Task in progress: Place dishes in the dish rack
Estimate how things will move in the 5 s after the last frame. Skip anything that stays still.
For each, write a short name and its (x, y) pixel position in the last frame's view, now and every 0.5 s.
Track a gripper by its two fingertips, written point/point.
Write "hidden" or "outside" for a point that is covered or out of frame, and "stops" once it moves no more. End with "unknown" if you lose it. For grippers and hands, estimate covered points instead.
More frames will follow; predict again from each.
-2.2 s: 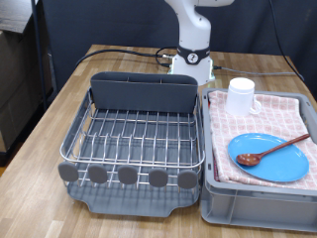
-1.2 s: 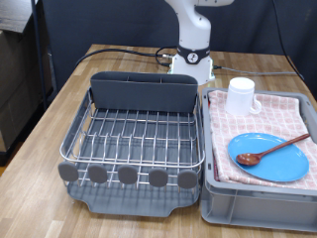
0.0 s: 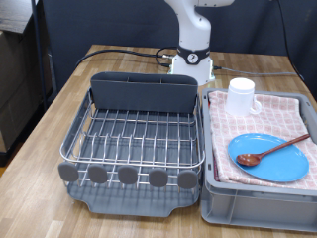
brown wooden spoon: (271, 150) (271, 150) (271, 150) (271, 150) (271, 150) (271, 150) (271, 150) (271, 150) (274, 152) (276, 153) (280, 146)
gripper: outside (283, 16)/outside (293, 54)/outside (287, 84)/outside (285, 98)/outside (275, 121)/(310, 133) (273, 133)/(307, 147) (271, 140)/(304, 155) (279, 148)/(294, 155) (286, 150)/(290, 151) (290, 141)/(294, 143)

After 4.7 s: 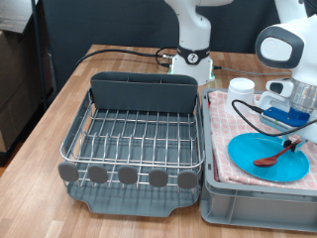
brown wooden spoon: (277, 154) (281, 140) (279, 120) (264, 105) (243, 83) (232, 69) (221, 65) (204, 56) (194, 52) (188, 54) (183, 56)
gripper: (288, 148)/(291, 150) (292, 135)/(296, 137) (293, 112)/(297, 113) (281, 104)/(284, 106) (257, 84)/(259, 86) (242, 69)/(243, 71) (232, 68)/(232, 70) (214, 58)/(214, 59) (205, 54)/(205, 56) (199, 54)/(199, 56) (193, 56)/(193, 57)

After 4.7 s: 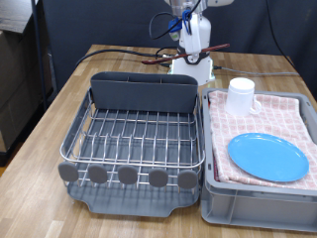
brown wooden spoon: (185, 55) (182, 57) (178, 60) (173, 64) (166, 69) (158, 79) (156, 85) stops
gripper: (196, 55)/(196, 56) (192, 57)/(192, 58) (193, 56)/(193, 58) (184, 60)/(184, 61) (177, 66)/(176, 67) (172, 70)/(171, 71) (172, 68)/(169, 76) (174, 67)/(169, 81) (179, 61)/(174, 74) (186, 49)/(182, 62) (189, 45)/(188, 60)

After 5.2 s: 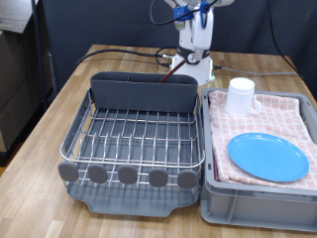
gripper: (194, 43)/(197, 58) (213, 44)/(227, 59) (219, 48)/(235, 64) (232, 50)/(254, 65) (248, 60)/(275, 71) (243, 86)/(272, 94) (237, 103)/(266, 111) (238, 105)/(269, 109) (236, 114)/(266, 119) (234, 125)/(262, 130) (234, 131)/(262, 136)

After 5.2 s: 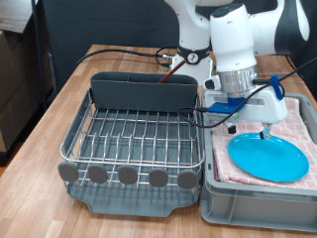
blue plate: (268, 157) (274, 160) (280, 162) (279, 161) (271, 154) (264, 140) (255, 128) (231, 117) (193, 98) (162, 83) (151, 80)
gripper: (235, 133)/(263, 138) (241, 137)/(258, 139) (249, 139)/(251, 139) (246, 140)/(247, 140) (242, 127)/(242, 127) (235, 107)/(235, 107) (232, 101)/(232, 101) (212, 86)/(212, 87) (174, 65)/(174, 66) (141, 47)/(141, 48) (132, 46)/(132, 46)

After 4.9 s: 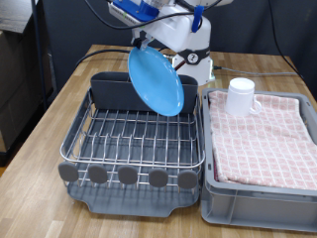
blue plate: (156, 81) (129, 75) (115, 68) (101, 62) (94, 68) (87, 85) (83, 100) (85, 110) (89, 116) (90, 123) (90, 124)
gripper: (136, 47)/(137, 47) (110, 40)/(111, 41) (92, 29)/(93, 30) (86, 23)/(86, 23) (80, 27)/(81, 28) (74, 47)/(75, 47) (68, 65)/(68, 65) (71, 77)/(72, 77) (76, 83)/(76, 83) (78, 85)/(80, 87) (77, 81)/(100, 97)

